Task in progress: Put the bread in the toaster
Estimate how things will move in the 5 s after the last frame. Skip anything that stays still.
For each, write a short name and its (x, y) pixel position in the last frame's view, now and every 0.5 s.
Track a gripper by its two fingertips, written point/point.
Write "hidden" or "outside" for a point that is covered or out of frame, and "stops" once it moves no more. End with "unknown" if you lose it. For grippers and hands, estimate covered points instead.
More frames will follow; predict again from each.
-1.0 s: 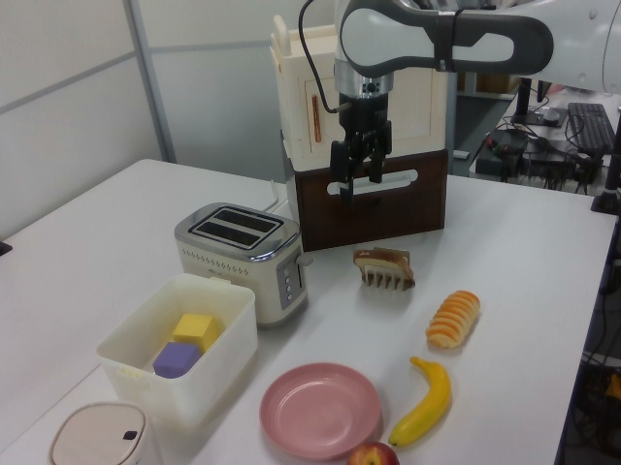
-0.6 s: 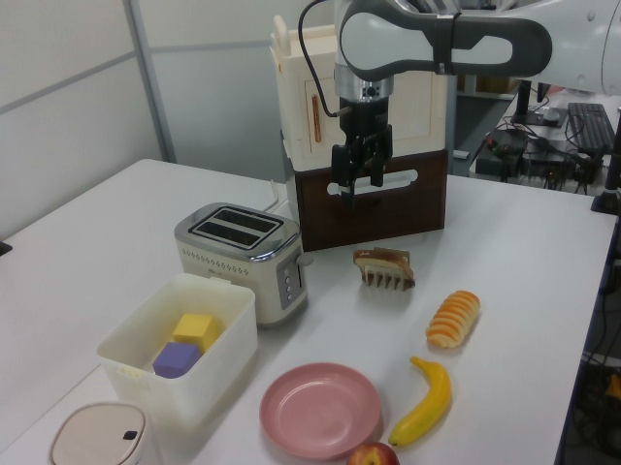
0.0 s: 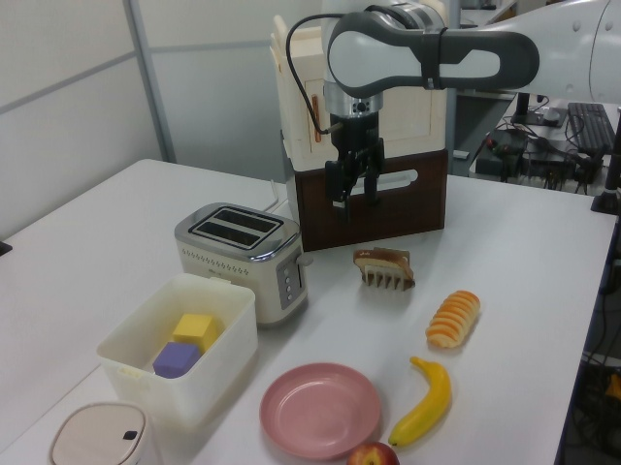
slice of bread: (384, 268) (384, 268) (384, 268) (384, 268) (384, 267) (378, 254) (353, 201) (307, 173) (259, 184) (249, 200) (242, 219)
gripper: (370, 199)/(344, 219) (370, 204)/(349, 229) (372, 219)/(357, 250) (377, 240)/(368, 268) (376, 249)/(373, 260) (372, 237)/(371, 241) (353, 177)/(351, 180) (310, 149)/(307, 151) (262, 173)/(259, 174) (258, 185)/(254, 186) (270, 181)/(248, 190)

